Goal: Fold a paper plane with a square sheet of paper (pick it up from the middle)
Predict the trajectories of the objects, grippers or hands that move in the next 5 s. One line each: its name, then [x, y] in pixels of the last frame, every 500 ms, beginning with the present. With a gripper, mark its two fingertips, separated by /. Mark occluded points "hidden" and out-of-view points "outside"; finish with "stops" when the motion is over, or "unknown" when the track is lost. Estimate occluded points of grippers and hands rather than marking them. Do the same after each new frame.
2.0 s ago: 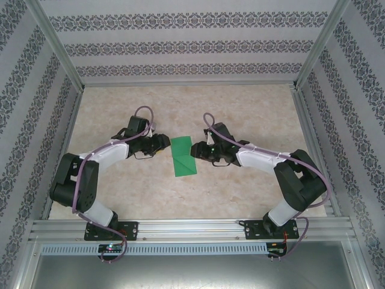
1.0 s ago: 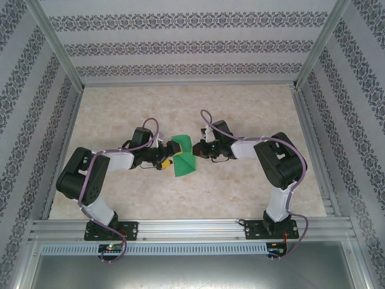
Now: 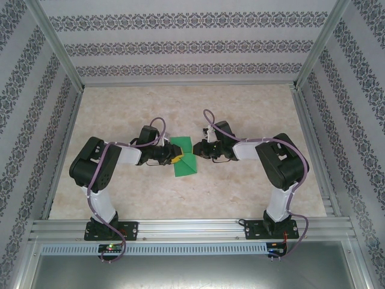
green sheet of paper: [183, 156] [180, 151] [159, 143] [163, 143] [175, 147] [182, 148] [182, 148] [182, 148] [182, 155] [186, 155] [187, 155]
robot's left gripper: [182, 157]/[184, 155] [179, 152]/[180, 151] [165, 132]/[166, 132] [168, 144]/[169, 145] [178, 150]/[182, 152] [196, 142]/[211, 145] [150, 140]/[170, 134] [130, 146]/[149, 137] [131, 146]/[149, 137] [147, 147]/[162, 139] [176, 153]/[185, 149]
robot's right gripper: [192, 152]/[194, 152] [203, 135]/[216, 139] [229, 132]/[247, 140] [242, 139]/[261, 147] [242, 142]/[261, 151] [240, 141]/[257, 150] [193, 143]/[201, 145] [165, 153]/[171, 153] [170, 162]/[176, 161] [180, 161]/[189, 162] [197, 162]/[207, 166]

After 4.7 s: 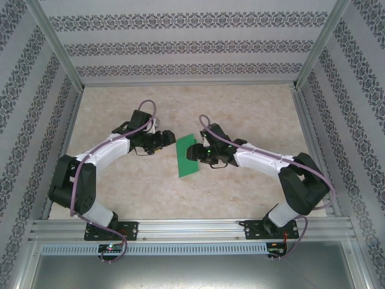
robot's left gripper: [162, 148]/[175, 142] [178, 151]/[186, 148] [180, 154]/[187, 151] [181, 156]/[187, 153] [181, 156]/[187, 153] [181, 156]/[187, 153] [181, 155]/[187, 153] [182, 148]/[185, 147] [181, 152]/[183, 151] stops
robot's right gripper: [188, 156]/[199, 158] [196, 165]/[204, 169] [196, 169]/[200, 172] [196, 170]/[198, 171] [196, 169]/[199, 172] [197, 169]/[198, 169] [189, 163]/[189, 163] [185, 161]/[185, 161] stops

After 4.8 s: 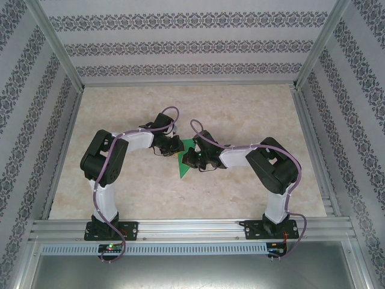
robot's left gripper: [181, 152]/[183, 151] [181, 152]/[183, 151] [181, 152]/[183, 151] [173, 144]/[178, 142] [167, 148]/[170, 147] [180, 157]/[181, 157] [181, 160]/[181, 160] [180, 160]/[181, 160] [181, 160]/[181, 160] [181, 158]/[181, 158] [185, 159]/[186, 159]
robot's right gripper: [183, 162]/[183, 162] [183, 162]/[183, 162] [183, 162]/[183, 162] [180, 160]/[184, 162] [183, 162]/[185, 162] [184, 162]/[184, 162] [184, 162]/[184, 162] [186, 158]/[186, 158] [190, 160]/[190, 160] stops

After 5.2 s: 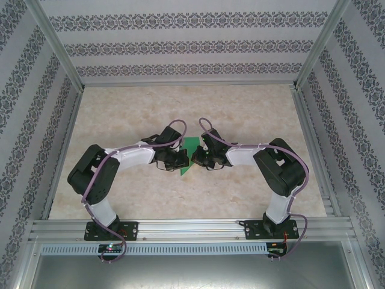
robot's left gripper: [188, 166]/[188, 166] [187, 172]/[187, 172] [185, 170]/[185, 170] [183, 172]/[183, 172] [183, 172]/[183, 172] [182, 172]/[183, 172] [182, 172]/[183, 172] [182, 172]/[182, 172] [179, 176]/[180, 176] [180, 172]/[180, 172] [184, 171]/[185, 171]
robot's right gripper: [193, 161]/[193, 161] [193, 161]/[193, 161] [193, 161]/[193, 161] [193, 160]/[193, 160] [190, 160]/[190, 160] [190, 160]/[190, 160] [207, 147]/[207, 147] [190, 160]/[190, 160] [190, 159]/[190, 159] [192, 160]/[192, 160] [193, 160]/[193, 160]

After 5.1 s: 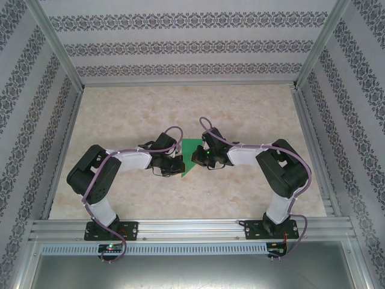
green sheet of paper: [191, 154] [191, 154] [191, 154] [191, 154] [191, 154] [191, 154] [193, 151] [195, 147] [197, 142] [200, 144] [202, 149]
robot's left gripper: [184, 172]/[185, 172] [183, 172]/[184, 172] [184, 172]/[184, 172] [184, 160]/[188, 159] [185, 158]/[187, 158] [183, 160]/[184, 160] [183, 160]/[184, 160] [180, 157]/[185, 157] [164, 149]/[179, 146] [163, 145]/[181, 145] [180, 153]/[196, 162]
robot's right gripper: [192, 161]/[192, 161] [189, 165]/[189, 165] [205, 154]/[205, 154] [210, 148]/[217, 152] [202, 153]/[210, 159] [196, 154]/[203, 159] [194, 155]/[199, 158] [193, 155]/[195, 156] [197, 148]/[197, 148] [203, 140]/[203, 140] [206, 152]/[206, 152]

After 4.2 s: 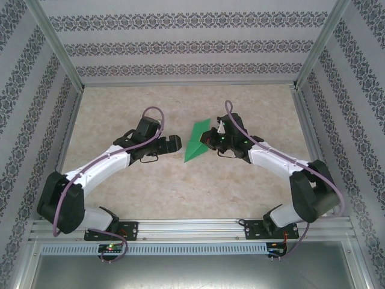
green sheet of paper: [198, 140] [201, 146] [204, 151] [206, 156] [206, 157] [208, 157] [210, 159] [211, 160] stops
robot's left gripper: [161, 147]/[179, 144] [170, 148]/[187, 152] [184, 155]/[198, 167] [192, 156]/[203, 169] [196, 161]/[202, 170] [197, 162]/[201, 167] [201, 164]/[203, 166] [204, 167]/[205, 169] [204, 169]/[206, 170] stops
robot's right gripper: [200, 140]/[200, 140] [204, 144]/[204, 144] [208, 155]/[208, 156] [206, 155]/[209, 158] [206, 155]/[208, 158] [208, 153]/[212, 158] [211, 149]/[218, 159] [217, 147]/[226, 155] [214, 157]/[220, 161] [213, 158]/[217, 161] [210, 158]/[215, 162]

